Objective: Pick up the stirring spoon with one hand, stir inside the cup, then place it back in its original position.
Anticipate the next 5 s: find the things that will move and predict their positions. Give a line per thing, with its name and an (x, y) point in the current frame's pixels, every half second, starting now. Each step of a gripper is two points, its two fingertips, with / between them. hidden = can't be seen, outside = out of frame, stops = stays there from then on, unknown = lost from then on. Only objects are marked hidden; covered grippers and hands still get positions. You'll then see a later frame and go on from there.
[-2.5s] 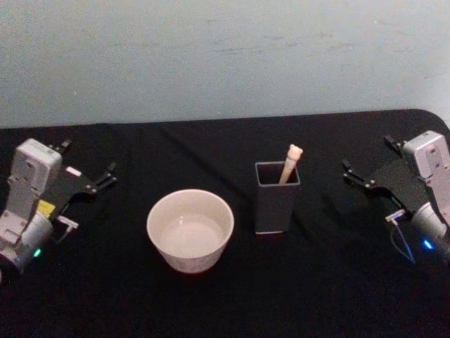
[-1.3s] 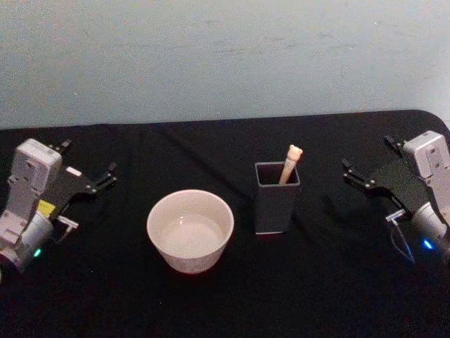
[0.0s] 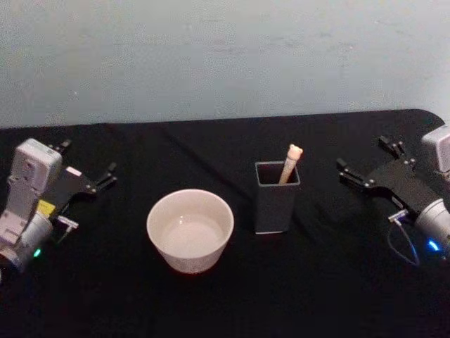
spoon with beige handle: (282, 184) (282, 184) (282, 184) (282, 184) (282, 184) (282, 184) (281, 187) (278, 182) (280, 151) (280, 128) (259, 129)
robot's right gripper: (342, 163)/(382, 142) (322, 170)/(355, 153) (288, 171)/(316, 151) (274, 166)/(302, 145) (273, 167)/(300, 145) (278, 162)/(296, 148) (285, 158)/(291, 153) (283, 153)/(289, 148) (285, 121)/(291, 114) (294, 95)/(301, 87) (263, 92)/(270, 84)

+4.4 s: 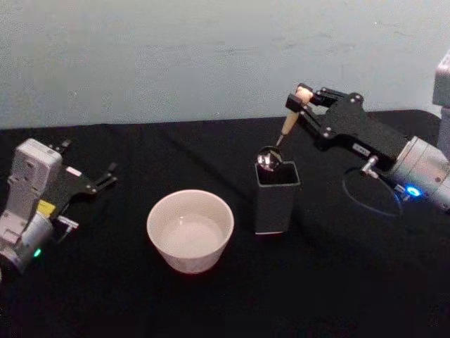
spoon with beige handle: (284, 129) (265, 123) (232, 152) (199, 181) (188, 198) (193, 201) (204, 205) (198, 219) (203, 214) (208, 209) (207, 206)
robot's right gripper: (293, 99)/(300, 92) (274, 90)/(281, 82) (216, 120)/(222, 111) (192, 156)/(197, 146) (181, 176)/(186, 166) (184, 177)/(188, 168) (203, 179)/(208, 170) (186, 197)/(191, 187) (177, 180)/(182, 171) (194, 177)/(199, 168) (205, 193)/(210, 183)

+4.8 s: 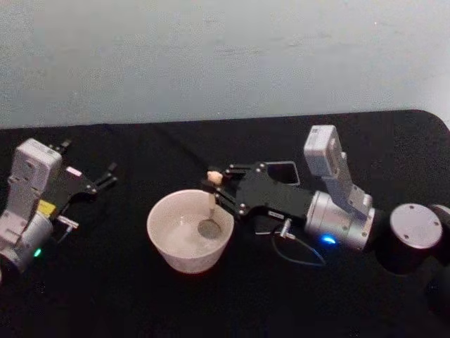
spoon with beige handle: (212, 206) (200, 206) (189, 207) (201, 199) (206, 207) (190, 218) (194, 204) (200, 195) (205, 208) (191, 224) (186, 208)
robot's right gripper: (206, 182)/(211, 173) (191, 199)/(195, 189) (178, 186)/(183, 177) (197, 173)/(202, 164) (205, 182)/(210, 173) (179, 194)/(184, 184) (179, 172)/(184, 163) (194, 168)/(199, 159) (203, 182)/(208, 173) (185, 201)/(190, 191) (176, 178)/(181, 169)

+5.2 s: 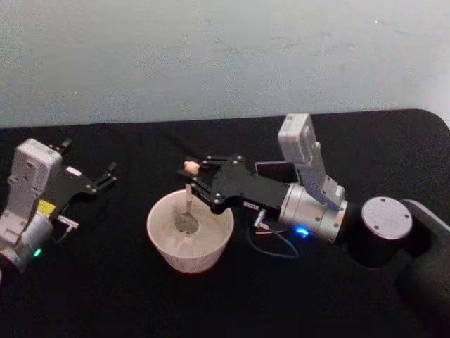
spoon with beige handle: (189, 199) (199, 186) (233, 144) (271, 120) (287, 137) (285, 164) (282, 185) (281, 188) (285, 186) (287, 183) (286, 182)
robot's right gripper: (183, 173)/(188, 164) (195, 161)/(201, 152) (234, 114)/(240, 105) (276, 90)/(282, 81) (291, 107)/(298, 98) (285, 134)/(291, 126) (281, 158)/(287, 151) (280, 161)/(286, 155) (274, 165)/(289, 149) (269, 172)/(296, 143) (284, 126)/(317, 98)

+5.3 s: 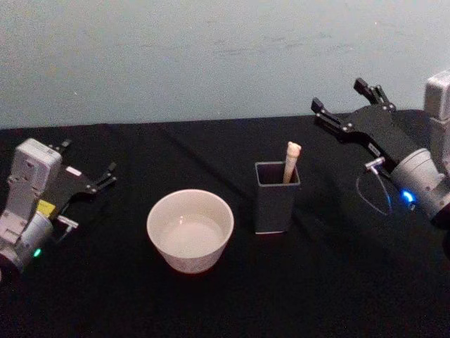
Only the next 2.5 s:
robot's right gripper: (317, 104)/(359, 85) (314, 147)/(353, 132) stops

